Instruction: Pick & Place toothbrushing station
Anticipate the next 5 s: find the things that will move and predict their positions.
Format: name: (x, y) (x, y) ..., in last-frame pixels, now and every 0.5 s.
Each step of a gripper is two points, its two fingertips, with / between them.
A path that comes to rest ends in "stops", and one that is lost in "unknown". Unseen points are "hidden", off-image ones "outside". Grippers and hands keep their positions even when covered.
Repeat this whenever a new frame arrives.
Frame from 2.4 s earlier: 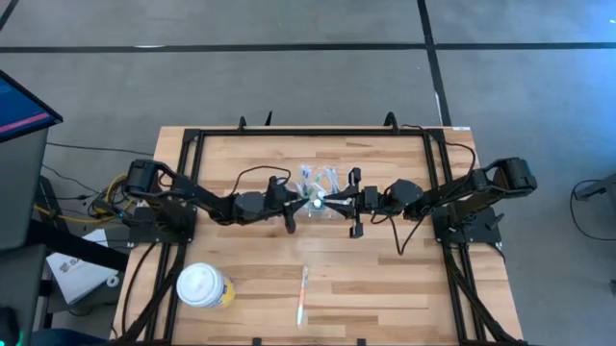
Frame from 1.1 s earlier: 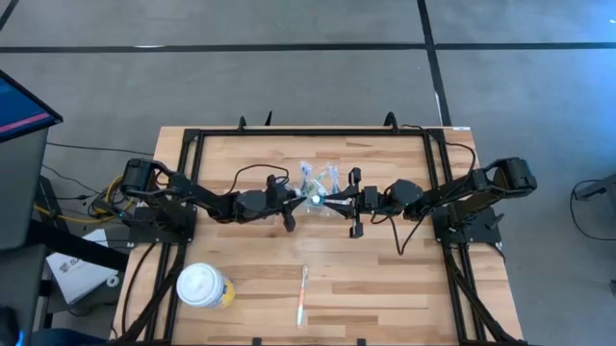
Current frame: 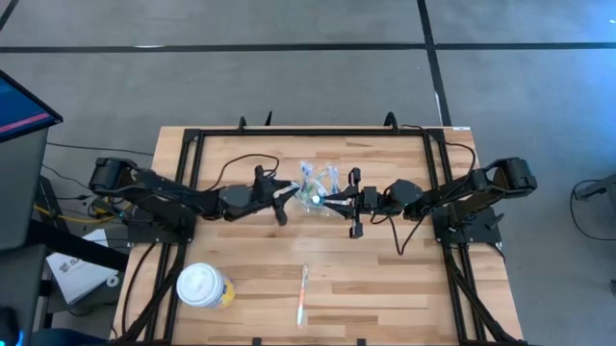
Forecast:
robot's left gripper: (296, 182)/(299, 187) (296, 179)/(300, 186) (290, 168)/(297, 180) (294, 205)/(296, 218) (293, 241)/(291, 255) (299, 260)/(297, 272) (302, 258)/(300, 270) stops

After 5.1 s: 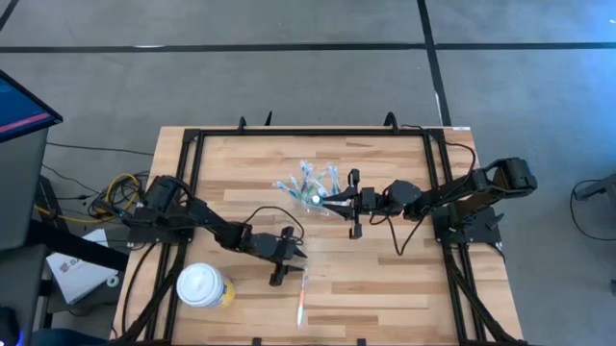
robot's left gripper: (306, 258)/(304, 270) (309, 265)/(306, 276) (310, 268)/(309, 270) (309, 271)/(309, 271) (307, 276)/(306, 281) (302, 283)/(302, 290) (302, 283)/(304, 289) (304, 283)/(307, 290) (307, 283)/(310, 289) (310, 285)/(311, 287) (311, 283)/(311, 283)

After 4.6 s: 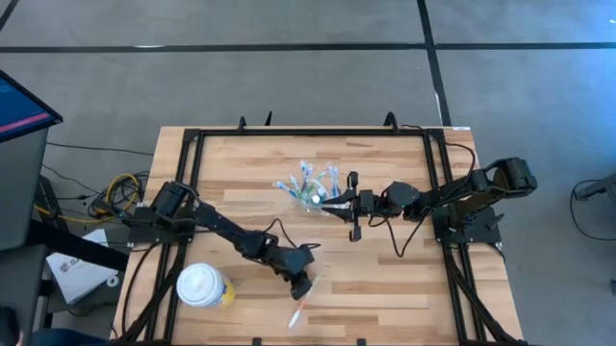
orange wrapped toothbrush: (303, 302) (307, 292) (312, 273) (307, 247) (304, 222) (300, 198) (300, 187) (300, 180) (301, 182) stops
robot's left gripper: (310, 285)/(311, 285) (313, 282)/(313, 282) (317, 263)/(317, 263) (311, 238)/(311, 238) (305, 216)/(305, 216) (302, 195)/(302, 195) (300, 179)/(300, 179) (298, 171)/(298, 171) (296, 171)/(296, 171) (294, 177)/(294, 177) (298, 185)/(298, 185)

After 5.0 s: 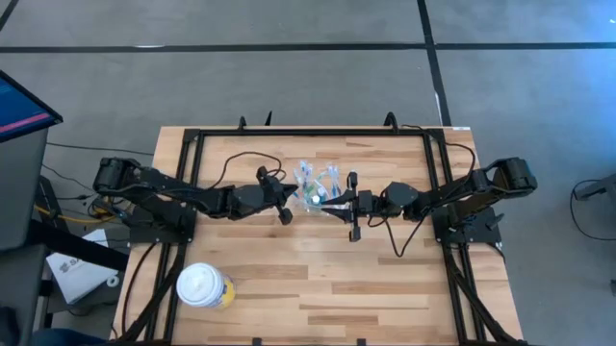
robot's left gripper: (298, 185)/(298, 185) (300, 188)/(300, 188) (298, 186)/(300, 191) (288, 188)/(291, 194) (273, 187)/(276, 194) (263, 184)/(266, 191) (242, 178)/(245, 185) (235, 186)/(237, 193) (240, 194)/(241, 201) (243, 196)/(244, 203) (246, 199)/(247, 206)
robot's right gripper: (321, 208)/(321, 204) (321, 208)/(321, 204) (321, 209)/(321, 204) (322, 206)/(322, 202) (339, 202)/(339, 199) (354, 195)/(354, 195) (376, 189)/(376, 189) (391, 187)/(391, 187) stops

